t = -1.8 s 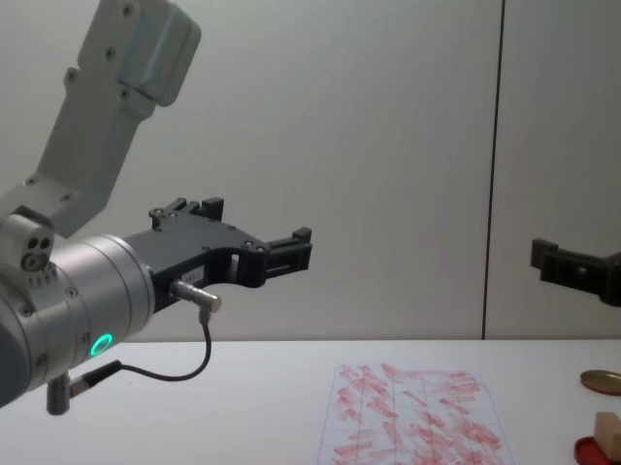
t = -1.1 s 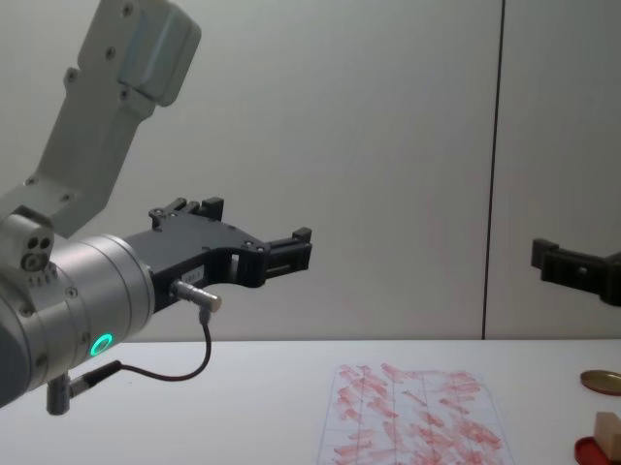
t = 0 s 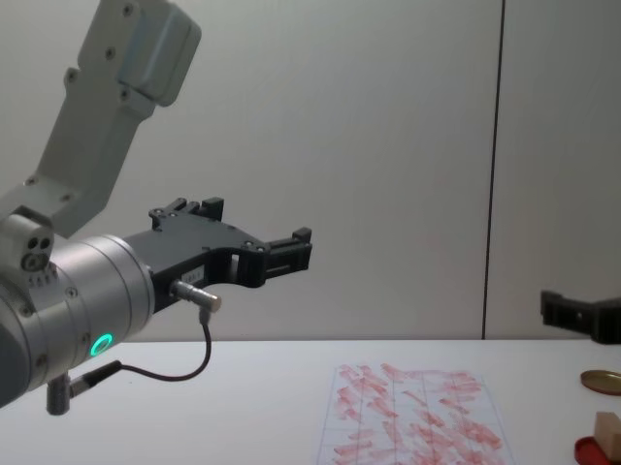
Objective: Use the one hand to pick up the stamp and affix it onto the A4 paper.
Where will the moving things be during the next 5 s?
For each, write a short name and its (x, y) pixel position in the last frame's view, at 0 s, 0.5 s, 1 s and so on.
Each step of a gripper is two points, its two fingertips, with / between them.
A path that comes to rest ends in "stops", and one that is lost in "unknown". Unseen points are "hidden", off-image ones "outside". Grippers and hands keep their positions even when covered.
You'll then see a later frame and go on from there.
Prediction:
wooden block stamp: (611, 436) (611, 436) (611, 436) (611, 436) (611, 436) (611, 436) (612, 437) (612, 438) (612, 440) (594, 389) (569, 350)
robot's right gripper: (542, 302)/outside (558, 336)/outside (573, 353)/outside (568, 370)/outside (557, 392)/outside (563, 403)/outside (583, 418)/(615, 420) (595, 427)/(613, 428) (600, 437)/(618, 439) (595, 399)/(613, 401) (556, 327)/(574, 327)

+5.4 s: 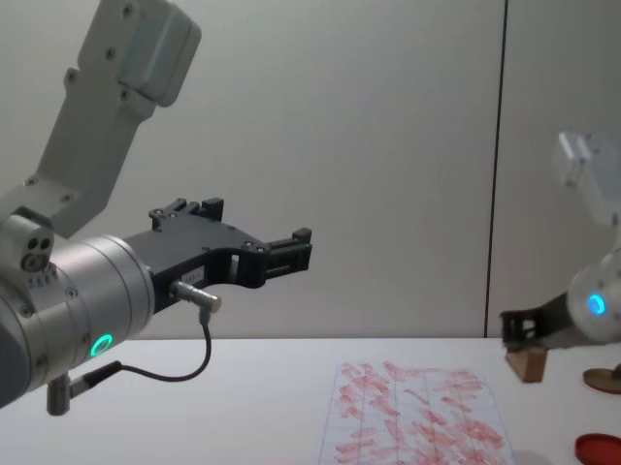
wooden block stamp: (526, 358) (486, 415) (462, 444) (451, 451) (454, 453) (454, 434) (450, 386) (483, 364) (533, 366) (594, 394) (603, 420)
robot's right gripper: (509, 342)/(527, 342) (466, 403)/(484, 402) (445, 434)/(463, 432) (432, 445)/(449, 443) (438, 457)/(454, 455) (441, 451)/(458, 451) (433, 391)/(450, 391) (454, 348)/(471, 349) (523, 357)/(541, 358) (573, 387)/(592, 388) (584, 418)/(602, 419)

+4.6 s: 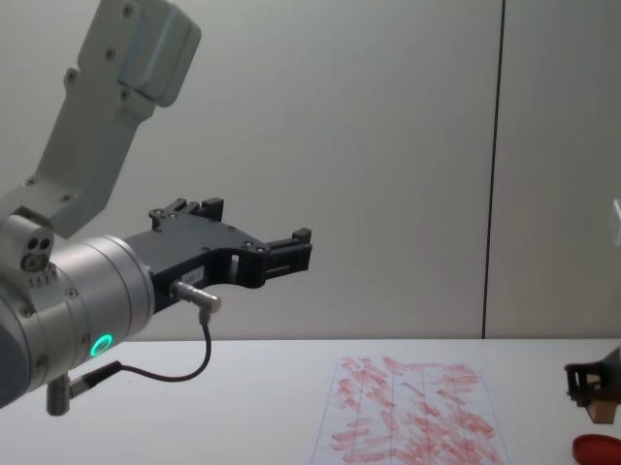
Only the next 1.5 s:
wooden block stamp: (599, 401) (604, 425) (604, 436) (604, 436)
robot's right gripper: (578, 394)/(597, 395) (584, 422)/(603, 422) (572, 421)/(616, 423) (560, 380)/outside

